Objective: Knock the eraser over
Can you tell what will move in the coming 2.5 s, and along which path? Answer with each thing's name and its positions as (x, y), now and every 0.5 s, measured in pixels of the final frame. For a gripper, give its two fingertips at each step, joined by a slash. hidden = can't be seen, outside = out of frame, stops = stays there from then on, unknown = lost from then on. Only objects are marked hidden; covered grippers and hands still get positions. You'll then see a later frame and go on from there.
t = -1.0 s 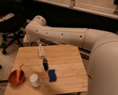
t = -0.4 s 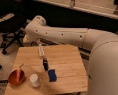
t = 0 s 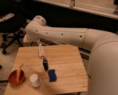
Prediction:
robot's right gripper: (37, 41)/(23, 42) (37, 41)/(23, 42) (37, 42)/(23, 42) (34, 47)/(20, 47) (31, 55)/(22, 56) (32, 65)/(31, 65)

